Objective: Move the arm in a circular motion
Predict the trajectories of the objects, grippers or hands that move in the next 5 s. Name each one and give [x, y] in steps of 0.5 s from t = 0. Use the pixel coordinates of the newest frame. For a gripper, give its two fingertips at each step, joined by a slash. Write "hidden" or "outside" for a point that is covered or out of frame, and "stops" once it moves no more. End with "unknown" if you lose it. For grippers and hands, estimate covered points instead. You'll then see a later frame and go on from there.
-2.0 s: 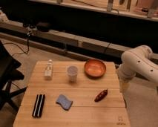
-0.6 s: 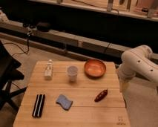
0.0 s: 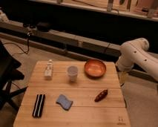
robot's right gripper: [121, 83]/[117, 67] [122, 79]/[118, 64] [117, 73]/[113, 59] [110, 73]/[105, 59] [106, 74]/[101, 61] [99, 73]/[96, 64] [95, 72]/[93, 67] [93, 72]/[91, 68] [89, 74]/[87, 70] [88, 76]/[87, 72] [91, 75]/[91, 74]

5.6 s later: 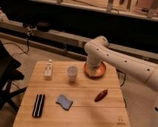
robot's right gripper: [92, 76]/[91, 75] [90, 75]/[90, 74] [95, 75]/[95, 74] [94, 75]/[94, 74] [97, 75]/[97, 74] [98, 73]/[98, 72] [98, 73]/[98, 72] [100, 72]/[100, 71] [98, 72]/[98, 71] [97, 72]/[96, 71] [97, 73]/[97, 72]

